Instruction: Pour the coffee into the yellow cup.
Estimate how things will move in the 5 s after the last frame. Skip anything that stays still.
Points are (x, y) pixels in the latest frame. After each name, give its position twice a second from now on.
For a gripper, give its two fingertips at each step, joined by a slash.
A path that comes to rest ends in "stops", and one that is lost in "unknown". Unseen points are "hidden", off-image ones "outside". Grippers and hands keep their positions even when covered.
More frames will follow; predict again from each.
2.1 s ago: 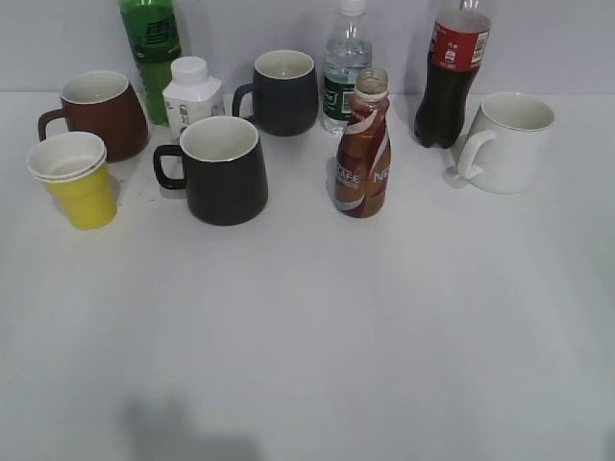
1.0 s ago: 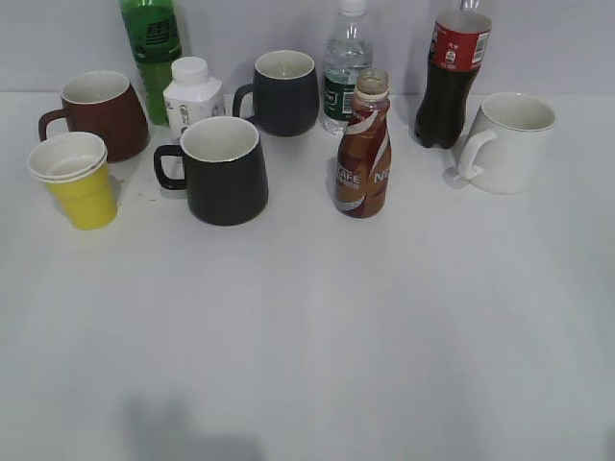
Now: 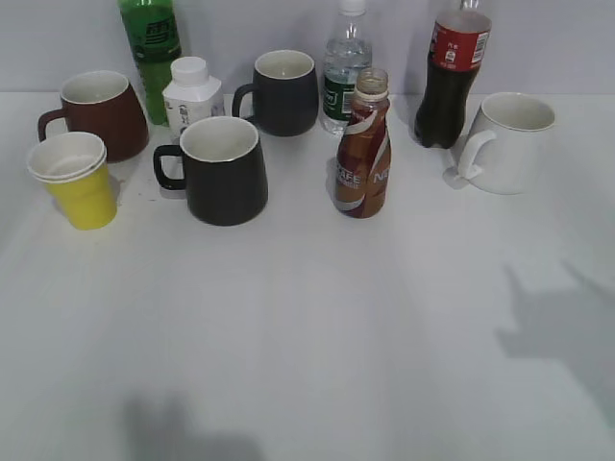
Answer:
yellow paper cup: (77, 181) (77, 181) (77, 181) (76, 180) (77, 175) (92, 188) (120, 230) (186, 266) (251, 246) (283, 246) (293, 252)
brown Nescafe coffee bottle: (363, 148) (363, 148) (363, 148) (363, 148) (363, 148) (363, 148) (363, 148) (364, 145) (350, 150) (347, 137) (353, 140)
robot's left gripper: outside outside outside/(41, 199) (36, 201)/(91, 208) (68, 168)/(118, 175) (82, 173)/(115, 180) (135, 220)/(161, 237) (205, 253)/(225, 279) (272, 227)/(294, 256) (297, 242)/(317, 272) (308, 239)/(329, 268)
robot's right gripper: outside (548, 117)/(605, 103) (479, 125)/(529, 117) (471, 128)/(519, 120) (459, 132)/(506, 121) (396, 171)/(444, 149) (352, 182)/(395, 161) (331, 162)/(370, 144) (317, 174)/(347, 152) (322, 162)/(342, 120) (327, 165)/(333, 115)

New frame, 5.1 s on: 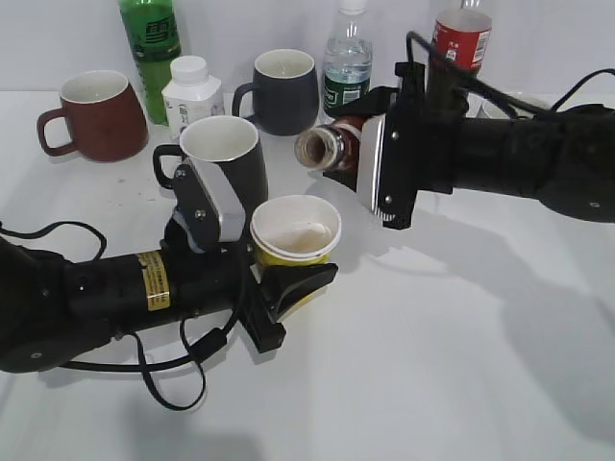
yellow paper cup: (295, 254) (296, 256) (301, 263) (302, 264) (304, 270) (304, 270) (304, 270) (304, 270) (298, 262) (250, 237) (142, 199)
brown Nescafe coffee bottle: (355, 140) (352, 140) (349, 139) (348, 141) (348, 142) (347, 141) (346, 141) (346, 139) (346, 130) (349, 112) (357, 89)
robot's left gripper: (310, 241)/(331, 271) (312, 242)/(332, 272) (317, 249)/(336, 280) (317, 250)/(336, 281) (320, 255)/(339, 287) (320, 255)/(339, 288) (320, 255)/(339, 288) (320, 256)/(338, 288) (320, 252)/(338, 285) (281, 227)/(303, 254) (152, 174)/(180, 193)
robot's right gripper: (328, 165)/(332, 115) (335, 158)/(332, 109) (335, 151)/(331, 103) (336, 150)/(329, 102) (336, 149)/(328, 103) (335, 145)/(326, 99) (334, 143)/(324, 97) (334, 142)/(324, 96) (329, 144)/(329, 93) (322, 137)/(343, 92) (325, 118)/(357, 88)

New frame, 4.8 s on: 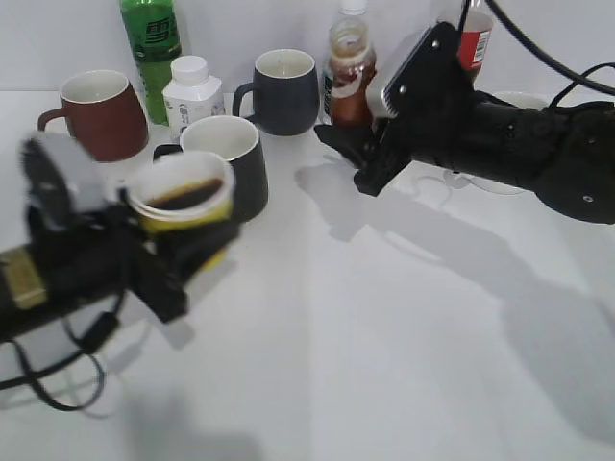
yellow paper cup: (184, 213) (79, 178) (58, 161) (85, 169) (96, 173) stops
brown Nescafe coffee bottle: (353, 94) (365, 81) (369, 80) (370, 85) (369, 91) (360, 109) (352, 129) (353, 135) (356, 136) stops
robot's left gripper: (208, 201)/(234, 224) (95, 169)/(126, 182) (79, 147)/(112, 156) (105, 169)/(135, 176) (103, 174)/(140, 183) (95, 183)/(140, 194) (78, 203)/(126, 213) (51, 217)/(101, 225) (2, 220)/(55, 217) outside outside
robot's right gripper: (322, 127)/(350, 91) (330, 111)/(364, 84) (334, 113)/(368, 87) (335, 122)/(369, 97) (337, 118)/(371, 94) (326, 141)/(358, 119) (319, 156)/(349, 134) (319, 165)/(354, 142) (329, 171)/(365, 152) (345, 160)/(385, 144) (337, 166)/(378, 159)

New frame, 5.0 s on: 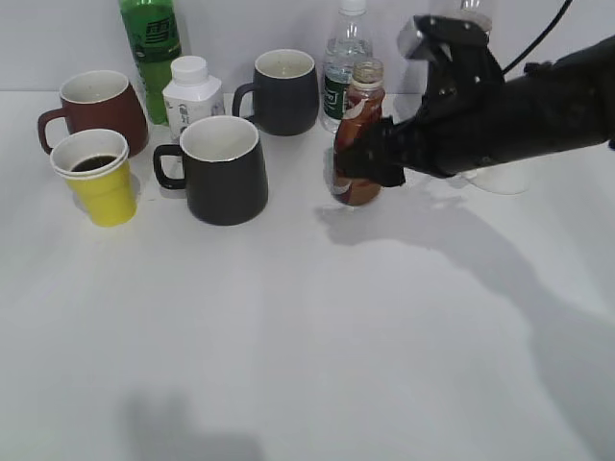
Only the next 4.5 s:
robot's right gripper: (340, 168)/(382, 161) (401, 67)/(452, 45) (475, 121)/(534, 88) outside outside outside outside outside stops

